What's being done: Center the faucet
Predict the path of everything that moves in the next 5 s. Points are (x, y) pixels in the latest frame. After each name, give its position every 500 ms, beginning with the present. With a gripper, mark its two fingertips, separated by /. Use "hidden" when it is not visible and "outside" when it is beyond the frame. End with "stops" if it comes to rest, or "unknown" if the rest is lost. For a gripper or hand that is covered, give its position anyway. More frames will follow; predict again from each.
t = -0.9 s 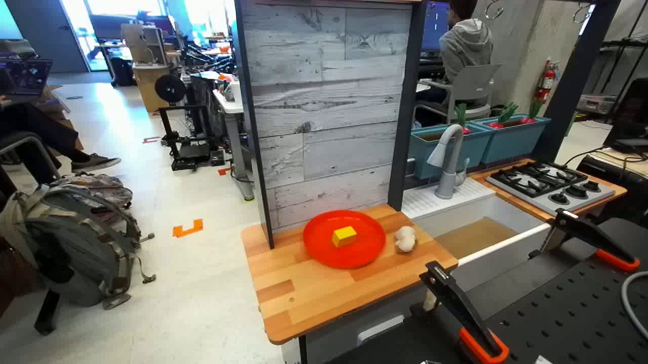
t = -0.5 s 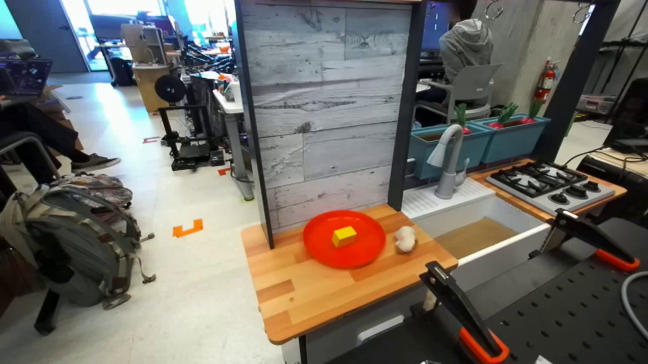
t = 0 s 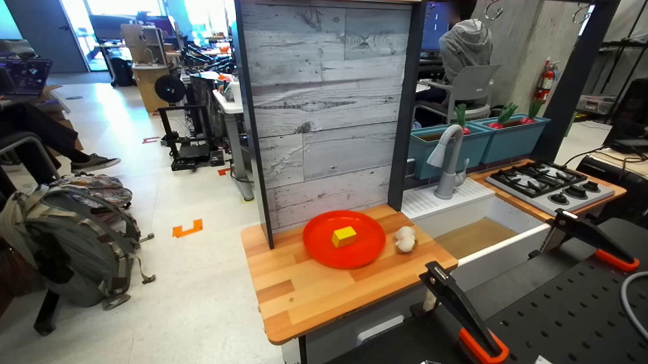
gray toy faucet: (447, 159) (447, 159) (447, 159) (447, 159) (447, 159) (447, 159) (448, 159) (453, 160) (459, 161) stops
gripper: outside (513, 55)/(455, 54) (493, 100)/(446, 90) (469, 122)/(433, 108) (465, 139)/(431, 126) (453, 144)/(435, 137) (451, 143)/(442, 141) (465, 146)/(455, 144) (482, 146)/(473, 146) (489, 145)/(480, 146) (507, 139)/(481, 145)

